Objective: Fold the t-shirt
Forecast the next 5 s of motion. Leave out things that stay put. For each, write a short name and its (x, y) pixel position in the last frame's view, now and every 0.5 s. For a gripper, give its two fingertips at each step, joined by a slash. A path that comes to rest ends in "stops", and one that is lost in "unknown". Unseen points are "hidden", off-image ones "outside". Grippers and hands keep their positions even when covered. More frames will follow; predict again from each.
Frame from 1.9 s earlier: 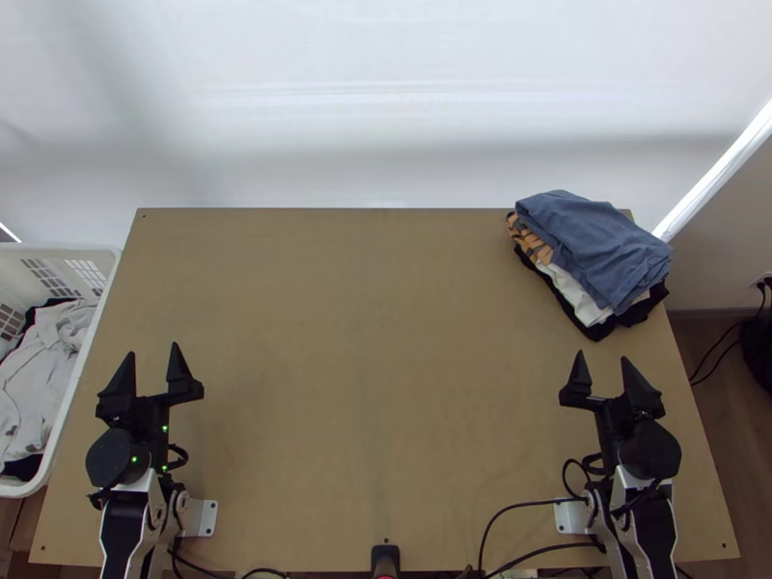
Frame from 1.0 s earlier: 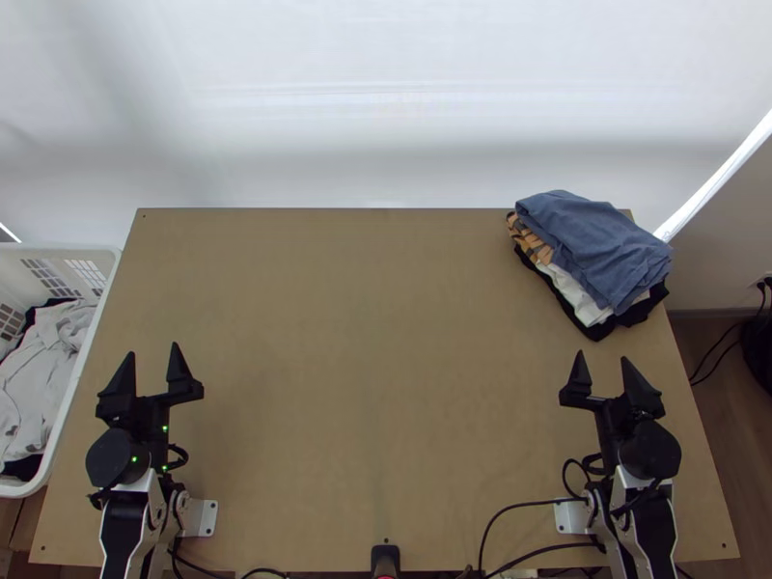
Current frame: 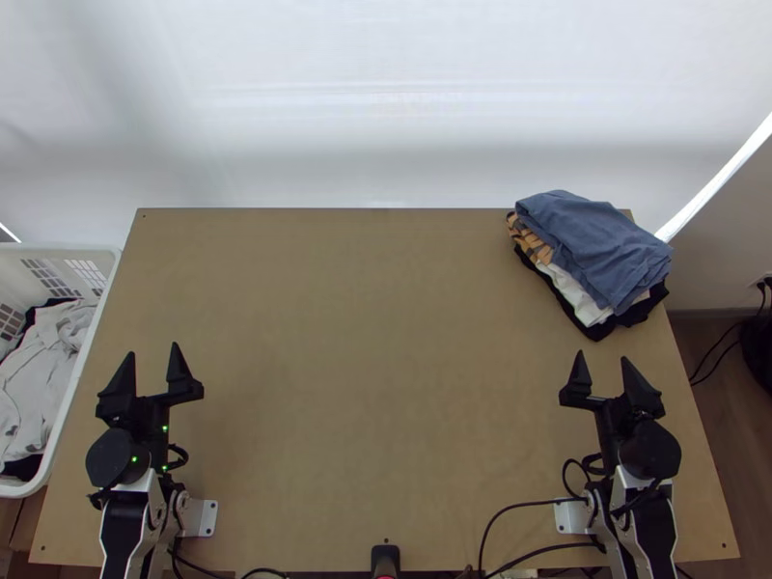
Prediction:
light grey t-shirt: (36, 379) (36, 379) (36, 379) (36, 379) (36, 379) (36, 378) (36, 378) (36, 377) (33, 358) (28, 328) (42, 307)
robot's left gripper: (157, 345)/(157, 345) (157, 345)/(157, 345) (151, 345)/(151, 345) (100, 348)/(100, 348) (58, 341)/(58, 341) outside (9, 364)/(9, 364) (52, 392)/(52, 392) (64, 405)/(64, 405) (7, 353)/(7, 353) outside

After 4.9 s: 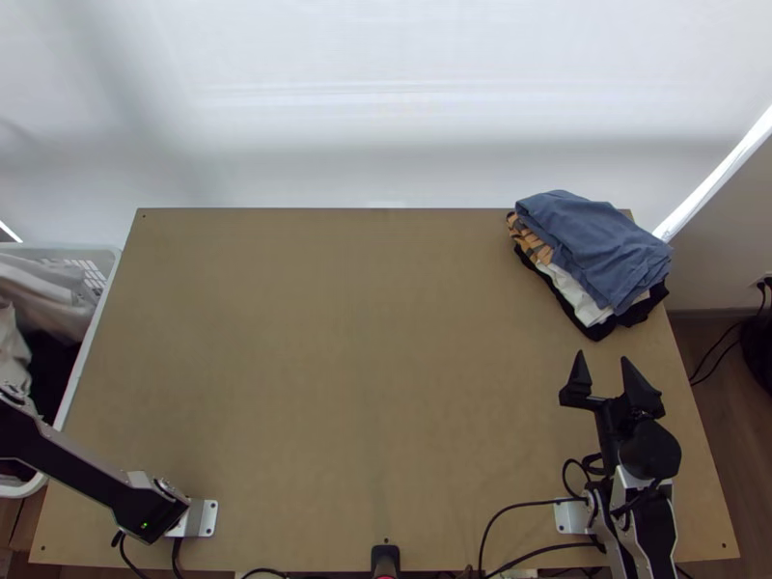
light grey t-shirt: (30, 314) (91, 280) (166, 268) (259, 300) (307, 313) (337, 320) stops
robot's left gripper: outside (71, 196)/(71, 196) (218, 198)/(218, 198) (361, 277)/(361, 277) (431, 307)/(431, 307) (350, 234)/(350, 234) (232, 282)/(232, 282) (178, 311)/(178, 311) (191, 311)/(191, 311) (222, 293)/(222, 293) (225, 286)/(225, 286)
robot's right gripper: (602, 352)/(602, 352) (602, 352)/(602, 352) (602, 352)/(602, 352) (602, 352)/(602, 352) (602, 352)/(602, 352) (602, 352)/(602, 352) (602, 352)/(602, 352) (601, 352)/(601, 352) (578, 359)/(578, 359) (584, 341)/(584, 341) (536, 274)/(536, 274)

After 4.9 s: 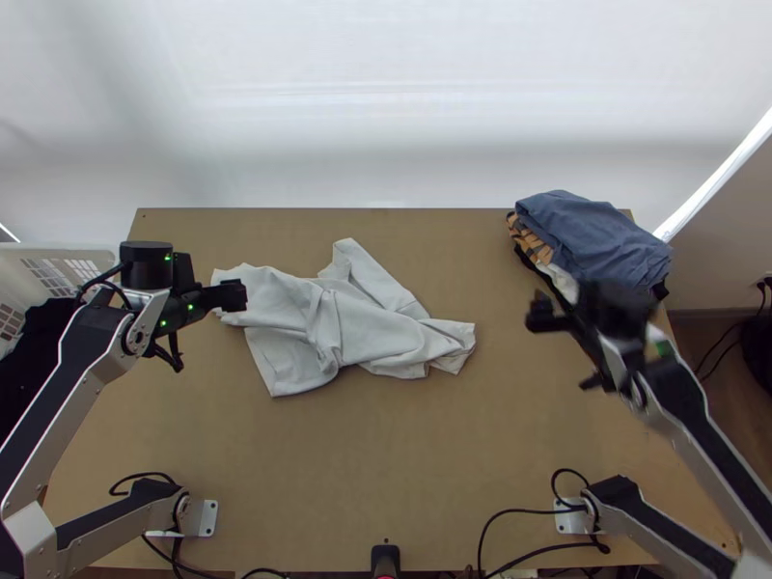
light grey t-shirt: (337, 320) (337, 320) (337, 320) (337, 320) (337, 320) (338, 319) (340, 317) (340, 317) (340, 317) (340, 312) (337, 287)
robot's left gripper: (226, 288)/(226, 288) (215, 285)/(215, 285) (212, 283)/(212, 283) (211, 281)/(211, 281) (208, 281)/(208, 281) (214, 288)/(214, 288) (261, 287)/(261, 287) (261, 269)/(261, 269) (285, 272)/(285, 272) (272, 274)/(272, 274) (217, 198)/(217, 198)
robot's right gripper: (554, 283)/(554, 283) (452, 265)/(452, 265) (426, 285)/(426, 285) (414, 294)/(414, 294) (408, 301)/(408, 301) (406, 300)/(406, 300) (413, 276)/(413, 276) (417, 277)/(417, 277) (417, 277)/(417, 277) (424, 273)/(424, 273) (464, 227)/(464, 227)

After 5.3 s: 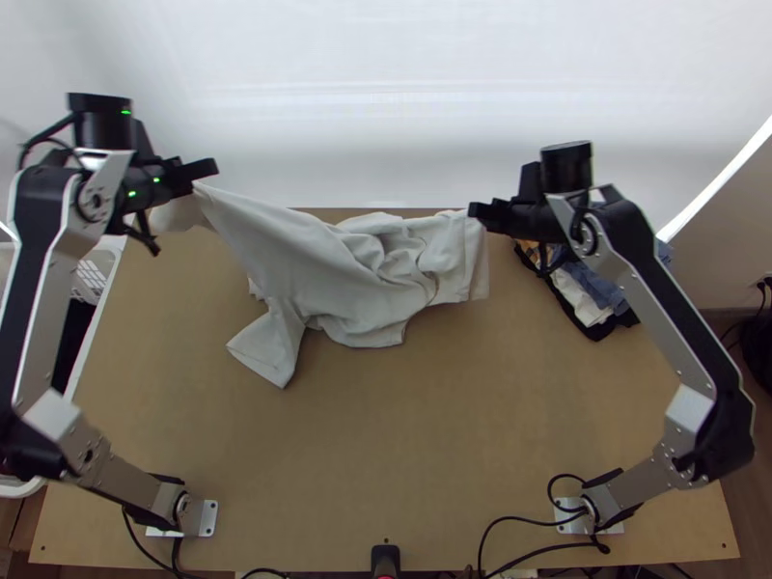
light grey t-shirt: (335, 273) (368, 297) (372, 306) (361, 316) stops
robot's left gripper: (186, 174)/(186, 174) (220, 329)/(271, 333) (283, 364)/(283, 364) (263, 290)/(263, 290) (282, 275)/(282, 275) (285, 284)/(285, 284) (290, 283)/(290, 283) (287, 279)/(287, 279) (283, 267)/(283, 267) (288, 268)/(288, 268) (296, 279)/(296, 279)
robot's right gripper: (480, 210)/(480, 210) (504, 198)/(504, 198) (503, 199)/(503, 199) (497, 202)/(497, 202) (494, 202)/(494, 202) stops

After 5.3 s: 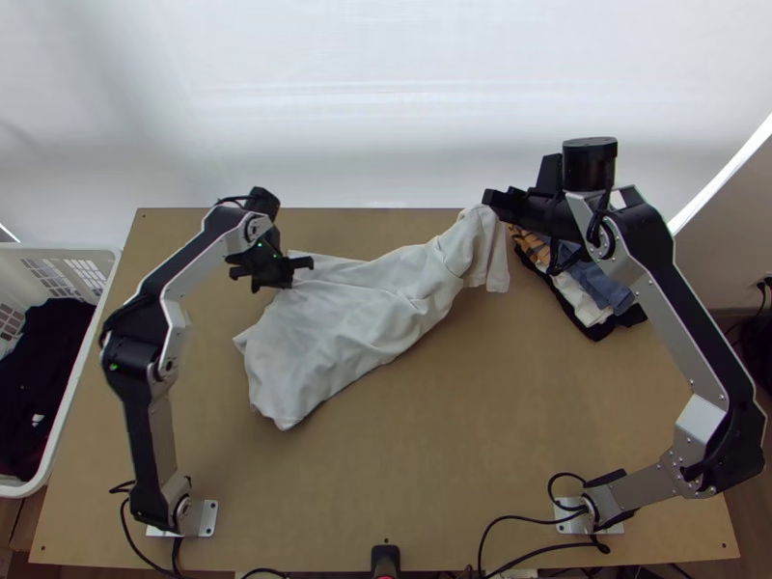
light grey t-shirt: (361, 316) (364, 322) (368, 330) (369, 337) (369, 338) (369, 338) (369, 338) (369, 338) (369, 338) (369, 337) (360, 305)
robot's left gripper: (288, 284)/(288, 284) (261, 270)/(261, 270) (299, 386)/(299, 386) (325, 390)/(325, 390) (297, 349)/(297, 349) (292, 373)/(292, 373) (295, 355)/(295, 355) (300, 364)/(300, 364) (301, 366)/(301, 366) (300, 349)/(300, 349) (261, 262)/(261, 262)
robot's right gripper: (491, 197)/(491, 197) (496, 196)/(496, 196) (496, 197)/(496, 197) (496, 198)/(496, 198) (495, 199)/(495, 199) (494, 198)/(494, 198) (494, 198)/(494, 198) (494, 198)/(494, 198) (494, 198)/(494, 198) (494, 198)/(494, 198) (504, 187)/(504, 187)

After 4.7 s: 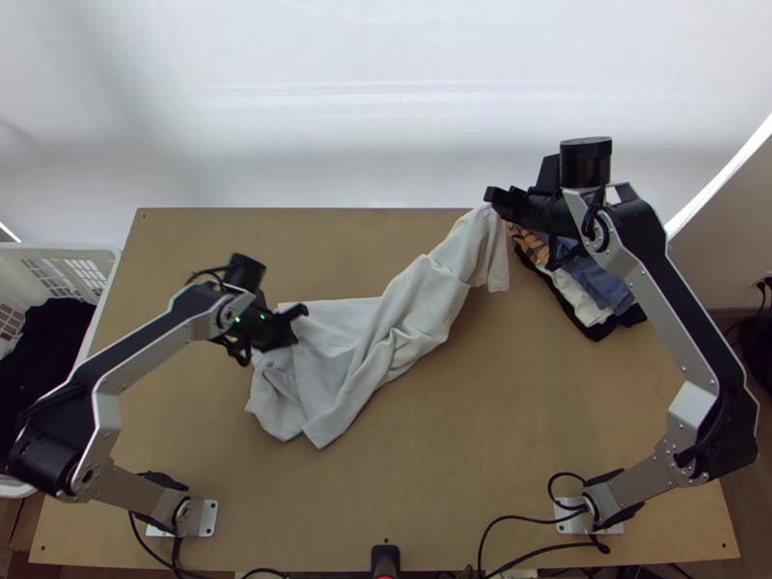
light grey t-shirt: (369, 337) (353, 285) (360, 181) (370, 150) (380, 300) (379, 353) (379, 405) (376, 351) (369, 336) (357, 331) (357, 333)
robot's left gripper: (296, 338)/(296, 338) (224, 214)/(224, 214) (117, 123)/(144, 78) outside outside (117, 321)/(148, 297) (176, 298)/(206, 271) (207, 230)/(212, 226) (210, 216)/(210, 216) (199, 204)/(199, 204) (211, 230)/(211, 230)
robot's right gripper: (494, 198)/(494, 198) (527, 163)/(527, 163) (596, 46)/(596, 46) outside outside (592, 277)/(592, 277) (542, 247)/(542, 247) (528, 203)/(528, 203) (515, 188)/(515, 188) (527, 187)/(527, 187) (549, 201)/(549, 201)

